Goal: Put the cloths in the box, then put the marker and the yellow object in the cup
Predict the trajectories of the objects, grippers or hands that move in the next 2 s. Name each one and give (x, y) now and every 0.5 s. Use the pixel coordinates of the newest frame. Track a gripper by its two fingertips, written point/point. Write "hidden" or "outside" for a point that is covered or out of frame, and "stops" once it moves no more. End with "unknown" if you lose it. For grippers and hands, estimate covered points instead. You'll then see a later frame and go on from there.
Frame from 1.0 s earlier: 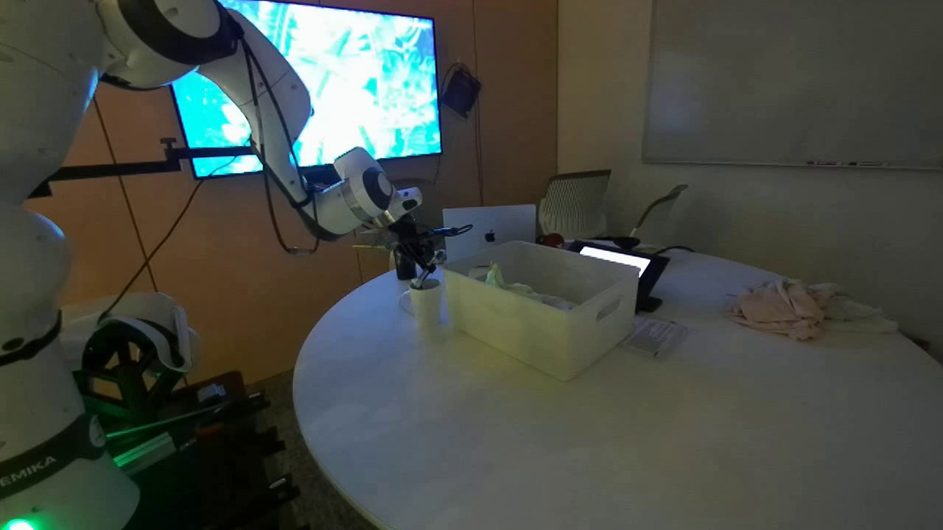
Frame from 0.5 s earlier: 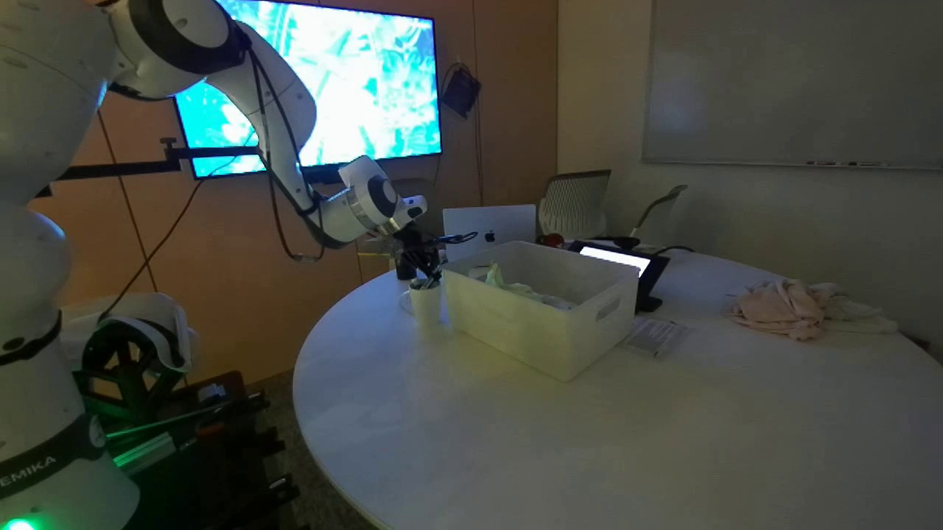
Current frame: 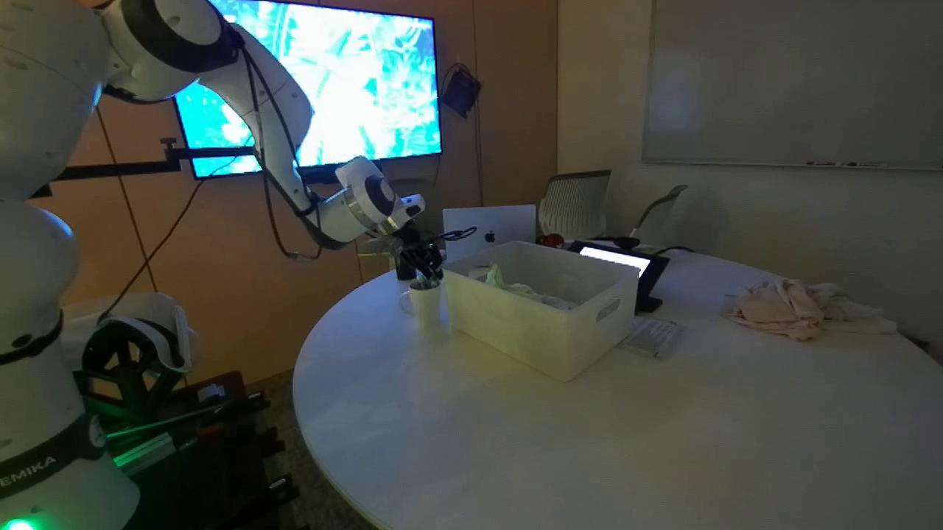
gripper: (441, 276)/(430, 276) (435, 267)/(412, 270) (391, 266)/(362, 272) (336, 249)/(309, 245) (264, 271)/(251, 253)

